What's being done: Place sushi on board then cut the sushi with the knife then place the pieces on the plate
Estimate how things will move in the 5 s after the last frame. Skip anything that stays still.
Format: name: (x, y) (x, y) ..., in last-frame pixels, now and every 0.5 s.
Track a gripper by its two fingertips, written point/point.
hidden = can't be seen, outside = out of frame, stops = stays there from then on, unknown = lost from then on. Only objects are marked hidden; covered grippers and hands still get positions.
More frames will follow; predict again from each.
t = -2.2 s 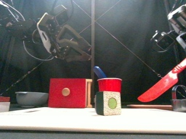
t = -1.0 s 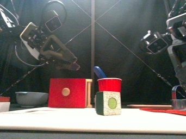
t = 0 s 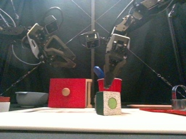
sushi piece with green centre: hidden hidden hidden (118, 89) (149, 93) (143, 99) (140, 102) stops
robot's left gripper: (64, 63)/(63, 54) (58, 66)/(57, 57) (56, 68)/(55, 59) (54, 69)/(53, 61) (56, 68)/(55, 59) (55, 68)/(54, 60) (52, 71)/(51, 62) (56, 67)/(56, 58) (56, 69)/(56, 60) stops
robot's right gripper: (107, 78)/(106, 83) (102, 85)/(101, 91) (104, 90)/(103, 94) (126, 78)/(126, 82) (142, 86)/(147, 89) (136, 93)/(144, 95) (134, 88)/(145, 92) (128, 74)/(129, 78) (112, 75)/(108, 80) (110, 80)/(106, 84) (109, 85)/(105, 88)

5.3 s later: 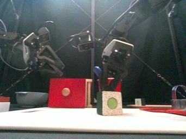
sushi piece with red centre: hidden hidden hidden hidden (119, 107) (119, 107) (119, 107) (119, 107) (119, 107) (121, 105) (124, 103)
robot's left gripper: (54, 70)/(55, 61) (54, 71)/(55, 62) (53, 71)/(55, 62) (53, 71)/(55, 62) (51, 73)/(52, 65) (51, 73)/(52, 65) (53, 72)/(54, 63) (52, 73)/(54, 64) (51, 74)/(53, 66) stops
robot's right gripper: (110, 90)/(106, 92) (110, 87)/(108, 88) (138, 72)/(138, 74) (153, 86)/(158, 87) (146, 96)/(156, 98) (141, 76)/(149, 80) (132, 68)/(129, 73) (126, 81)/(116, 83) (123, 89)/(112, 90) (121, 99)/(111, 98) (127, 94)/(120, 95)

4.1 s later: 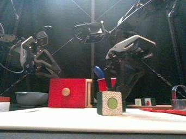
sushi piece with red centre: (119, 107) (121, 105) (124, 103) (156, 80) (168, 92) (164, 97) (161, 102) (159, 104) stops
robot's right gripper: (123, 91)/(112, 91) (121, 99)/(111, 98) (129, 89)/(123, 92) (161, 76)/(164, 80) (164, 91)/(174, 94) (154, 96)/(164, 99) (162, 88)/(170, 90) (144, 65)/(145, 72) (121, 62)/(120, 67) (113, 65)/(111, 75) (125, 82)/(113, 90)

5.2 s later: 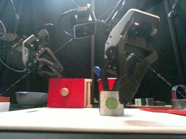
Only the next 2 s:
sushi piece with green centre: (111, 103) (116, 103) (134, 102) (153, 100) (171, 99)
robot's right gripper: (122, 87)/(111, 93) (122, 86)/(117, 89) (150, 74)/(150, 77) (171, 90)/(176, 91) (164, 95)/(174, 96)

